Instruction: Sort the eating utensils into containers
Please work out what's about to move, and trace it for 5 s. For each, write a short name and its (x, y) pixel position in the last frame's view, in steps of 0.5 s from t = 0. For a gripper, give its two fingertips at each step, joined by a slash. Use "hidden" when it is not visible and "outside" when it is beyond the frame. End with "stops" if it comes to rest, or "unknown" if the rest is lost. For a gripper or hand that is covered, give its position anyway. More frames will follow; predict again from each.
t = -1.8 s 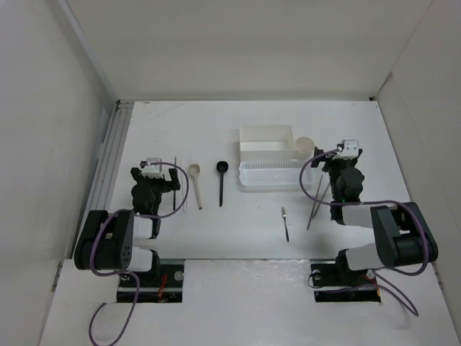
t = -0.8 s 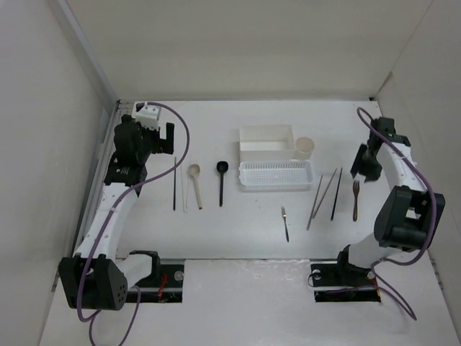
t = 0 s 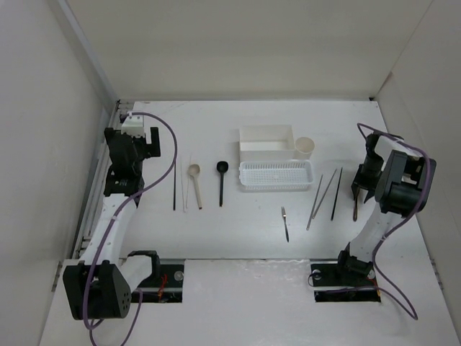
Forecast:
brown fork: (356, 200) (366, 176) (363, 142) (324, 121) (308, 129) (310, 137) stops
black chopstick: (175, 184) (175, 184) (175, 184) (175, 184) (175, 184) (175, 184) (175, 184) (173, 181) (165, 155) (233, 139) (266, 155)
robot's left gripper: (121, 138)/(152, 137) (116, 137)/(147, 135) (135, 140)/(164, 144) (148, 150)/(173, 151) (151, 158)/(172, 158) (158, 165)/(178, 169) (166, 180)/(179, 184) (172, 179)/(173, 180) (160, 161)/(161, 162) (241, 127)/(242, 129) (277, 154)/(277, 156)
robot's right gripper: (356, 200)/(364, 203) (361, 203)/(361, 203) (370, 130)/(370, 130) (311, 119)/(311, 119) (307, 126)/(307, 126) (304, 131)/(315, 133) (303, 119)/(317, 120) (308, 101)/(324, 101) (312, 96)/(329, 96) (328, 91)/(345, 93) (335, 99)/(353, 100)

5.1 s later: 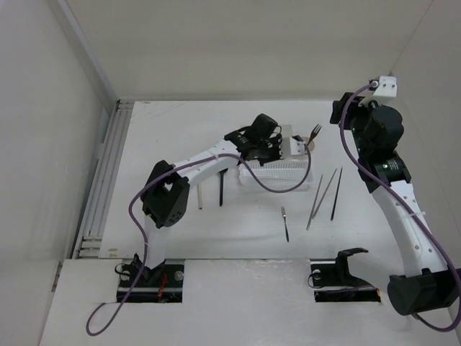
black chopstick: (269, 161) (275, 176) (276, 185) stops
black chopstick: (336, 194) (336, 194) (336, 194) (336, 194) (336, 194) (346, 192) (309, 152) (280, 160) (274, 173) (275, 176) (275, 178)
robot's left gripper: (277, 156)/(277, 158) (276, 161)/(277, 171) (269, 130)/(275, 142) (192, 127)/(203, 132) (180, 130)/(191, 134) (178, 134)/(190, 138) (173, 148)/(184, 151) (169, 156)/(181, 159) (169, 164)/(181, 167) (176, 175)/(187, 178) (178, 178)/(190, 182)
robot's right gripper: (335, 100)/(354, 102) (335, 100)/(358, 102) (357, 145)/(368, 151) (342, 187)/(352, 192) (334, 191)/(341, 194) (347, 190)/(347, 190) (319, 141)/(319, 141) (280, 163)/(280, 163) (271, 171)/(271, 171) (274, 173)/(274, 173) (276, 174)/(277, 162)

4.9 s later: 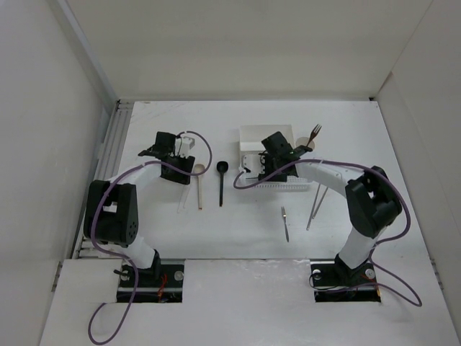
white chopstick: (184, 187) (184, 187) (179, 185) (182, 166) (240, 141) (262, 158) (277, 173) stops
robot's left gripper: (178, 178)/(189, 182) (179, 179)/(187, 182) (179, 177)/(181, 178) (174, 160)/(176, 161) (245, 142)/(246, 144) (276, 163)/(277, 165) (283, 171)/(283, 173) (281, 166)/(283, 178) (229, 127)/(240, 135) (158, 147)/(182, 147) (154, 145)/(179, 144)
robot's right gripper: (276, 176)/(276, 165) (275, 158)/(277, 146) (278, 140)/(283, 127) (290, 116)/(301, 105) (321, 95)/(339, 89) (360, 98)/(384, 99) (365, 112)/(391, 115) (351, 118)/(381, 122) (346, 160)/(358, 168) (329, 180)/(339, 185) (321, 189)/(331, 193)

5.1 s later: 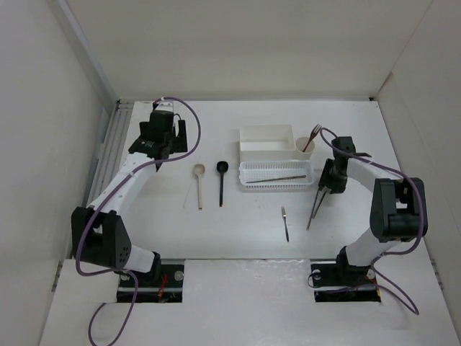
grey metal chopstick: (325, 193) (326, 194) (339, 185) (304, 150) (276, 167) (276, 175) (277, 180) stops
robot's left gripper: (155, 145)/(180, 143) (154, 145)/(179, 143) (153, 144)/(178, 143) (152, 146)/(177, 146) (153, 151)/(177, 152) (151, 151)/(175, 151) (158, 152)/(181, 154) (171, 175)/(188, 178) (172, 174)/(189, 177) (172, 166)/(190, 169) (171, 164)/(189, 167)
robot's right gripper: (321, 189)/(329, 192) (328, 191)/(328, 191) (343, 179)/(343, 179) (302, 151)/(302, 151) (271, 163)/(271, 163) (271, 173)/(271, 173) (274, 170)/(274, 160) (306, 162)/(319, 166) (309, 201)/(317, 206) (315, 201)/(322, 205) (312, 201)/(316, 204)

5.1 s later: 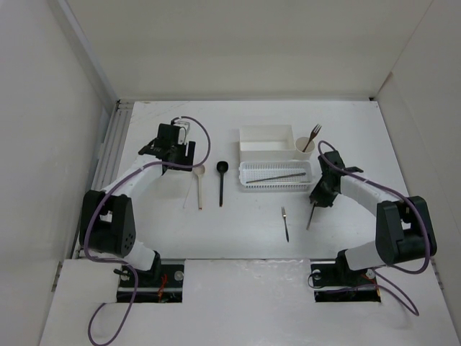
white chopstick: (190, 182) (190, 182) (190, 182) (190, 182) (190, 182) (190, 182) (190, 182) (190, 182) (189, 181) (187, 170) (189, 146)
grey metal chopstick: (315, 203) (316, 204) (325, 180) (328, 143) (280, 152) (273, 173) (274, 181) stops
robot's left gripper: (171, 162)/(189, 165) (166, 155)/(185, 157) (166, 155)/(185, 157) (167, 160)/(186, 163) (167, 168)/(186, 170) (167, 168)/(187, 170) (171, 171)/(188, 175) (181, 179)/(196, 186) (188, 181)/(192, 183) (179, 175)/(181, 176) (189, 143)/(191, 144)
robot's right gripper: (311, 202)/(315, 205) (311, 204)/(311, 204) (326, 202)/(326, 202) (327, 142)/(327, 142) (280, 154)/(280, 154) (275, 169)/(275, 169) (277, 172)/(277, 172) (281, 174)/(281, 167) (280, 169)/(280, 161) (280, 155)/(282, 147) (294, 127)/(301, 121)

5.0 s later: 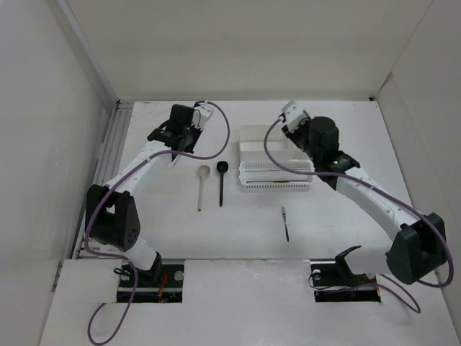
white chopstick: (189, 145) (266, 163) (275, 173) stops
beige spoon: (202, 187) (202, 187) (202, 187) (202, 187) (202, 187) (201, 186) (200, 170) (221, 140) (262, 141) (261, 145) (261, 146)
robot's left gripper: (189, 142)/(191, 144) (270, 157)/(270, 159) (277, 166)/(277, 169) (274, 154)/(277, 168) (192, 154)/(208, 160) (192, 184)/(207, 190) (197, 182)/(200, 183) (231, 112)/(233, 115) (272, 134)/(273, 137) (266, 120)/(276, 141) (205, 128)/(227, 135)
robot's right gripper: (294, 127)/(301, 120) (345, 106)/(357, 107) (346, 116)/(357, 118) (345, 115)/(358, 116) (319, 122)/(335, 121) (301, 129)/(319, 127) (311, 129)/(330, 128) (326, 119)/(344, 120) (346, 118)/(364, 122) (345, 118)/(364, 121) (317, 126)/(336, 126)

